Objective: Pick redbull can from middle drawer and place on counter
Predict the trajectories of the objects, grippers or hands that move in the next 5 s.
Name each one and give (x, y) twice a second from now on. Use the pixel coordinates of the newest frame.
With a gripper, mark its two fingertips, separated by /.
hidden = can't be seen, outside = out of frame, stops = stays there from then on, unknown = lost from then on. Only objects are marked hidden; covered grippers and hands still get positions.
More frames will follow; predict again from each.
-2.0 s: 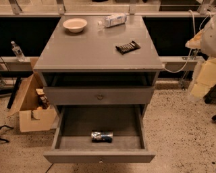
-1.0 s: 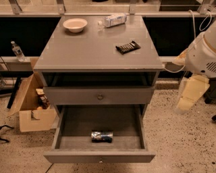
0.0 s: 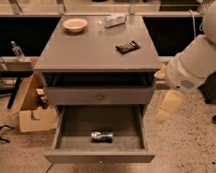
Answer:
robot gripper with yellow fingers: (158, 122)/(155, 75) (145, 127)/(145, 83) (133, 133)/(136, 91) (121, 140)/(128, 101) (110, 142)/(119, 106) (109, 144)/(117, 108) (106, 146)/(114, 111) (103, 146)/(111, 115) (100, 144)/(109, 116) (99, 144)/(107, 117) (98, 145)/(105, 118)

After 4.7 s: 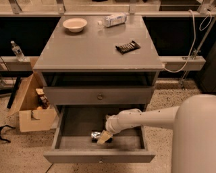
silver and blue Red Bull can: (102, 136) (102, 136) (102, 137) (102, 137) (106, 134) (116, 119) (121, 116) (121, 113) (121, 100) (120, 85) (118, 76)
robot gripper with yellow fingers: (99, 144)/(106, 117) (97, 145)/(104, 119) (97, 144)/(101, 125) (97, 142)/(101, 130) (101, 139)/(104, 128) (110, 123)/(114, 113) (115, 120)/(118, 109) (115, 118)/(118, 106) (115, 105)/(117, 92) (114, 91)/(116, 76) (112, 82)/(113, 66)

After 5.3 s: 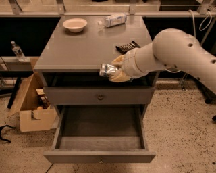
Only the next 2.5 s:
silver and blue Red Bull can: (117, 73) (102, 52) (89, 41) (83, 41) (81, 42) (81, 47)
robot gripper with yellow fingers: (110, 79)/(112, 63) (95, 59)/(99, 43) (83, 48)/(87, 32) (78, 47)/(82, 33) (75, 47)/(80, 34) (74, 52)/(81, 34)

